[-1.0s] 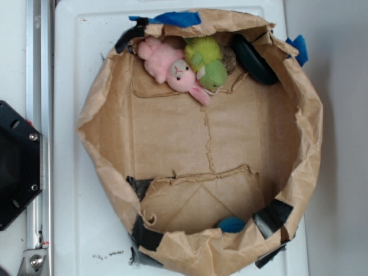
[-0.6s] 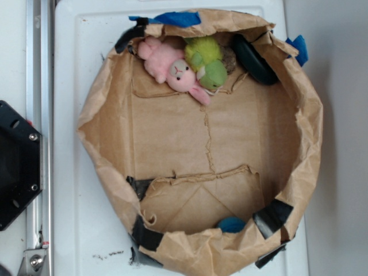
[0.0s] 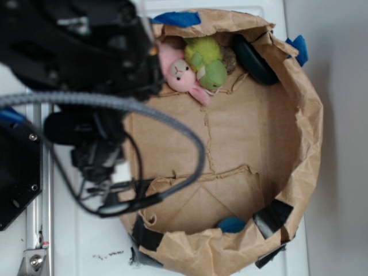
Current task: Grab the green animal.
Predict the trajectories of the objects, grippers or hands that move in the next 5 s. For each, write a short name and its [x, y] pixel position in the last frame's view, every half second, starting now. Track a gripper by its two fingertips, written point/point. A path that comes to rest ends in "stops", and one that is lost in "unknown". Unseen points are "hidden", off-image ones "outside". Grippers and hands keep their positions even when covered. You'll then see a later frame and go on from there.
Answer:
robot's right gripper: [104, 81]/[118, 160] [159, 81]/[170, 150] [172, 82]/[177, 143] [173, 82]/[178, 143] [203, 77]/[198, 133] [210, 77]/[197, 132] [261, 74]/[224, 106] [263, 76]/[217, 102] [251, 73]/[203, 99] [238, 69]/[191, 96] [232, 54]/[187, 82]

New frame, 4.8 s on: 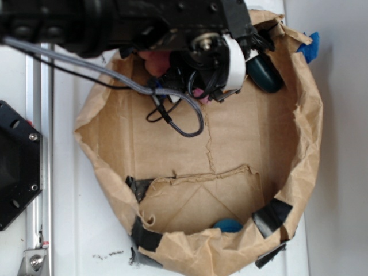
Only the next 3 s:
pink plush bunny: [170, 66] [169, 63] [169, 62] [179, 67] [178, 68] [177, 69] [174, 64]
blue ball: [228, 233] [226, 234] [223, 235] [216, 237] stops
robot's right gripper: [235, 59]/[189, 86] [227, 52]/[183, 80] [228, 51]/[185, 80] [238, 55]/[199, 82] [234, 59]/[205, 80] [224, 67]/[196, 89] [212, 87]/[191, 122]

